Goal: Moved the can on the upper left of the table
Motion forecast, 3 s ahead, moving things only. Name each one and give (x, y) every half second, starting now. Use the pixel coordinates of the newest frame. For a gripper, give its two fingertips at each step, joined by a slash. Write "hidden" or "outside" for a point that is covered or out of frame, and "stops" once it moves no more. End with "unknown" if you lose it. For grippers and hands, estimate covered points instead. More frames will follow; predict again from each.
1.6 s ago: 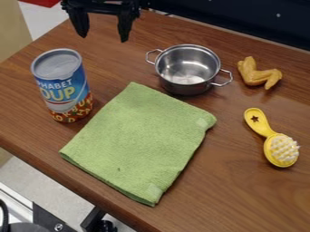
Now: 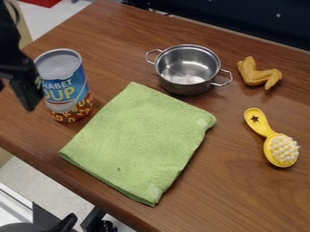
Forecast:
alphabet soup can: (63, 86) (66, 81) (69, 77) (84, 60) (103, 43) (119, 33) (120, 32)
black robot gripper: (0, 96)/(30, 111) (16, 92)/(49, 106) (33, 89)/(67, 101) (52, 76)/(85, 86) (76, 61)/(107, 69) (92, 51)/(123, 58) (79, 47)/(114, 54)

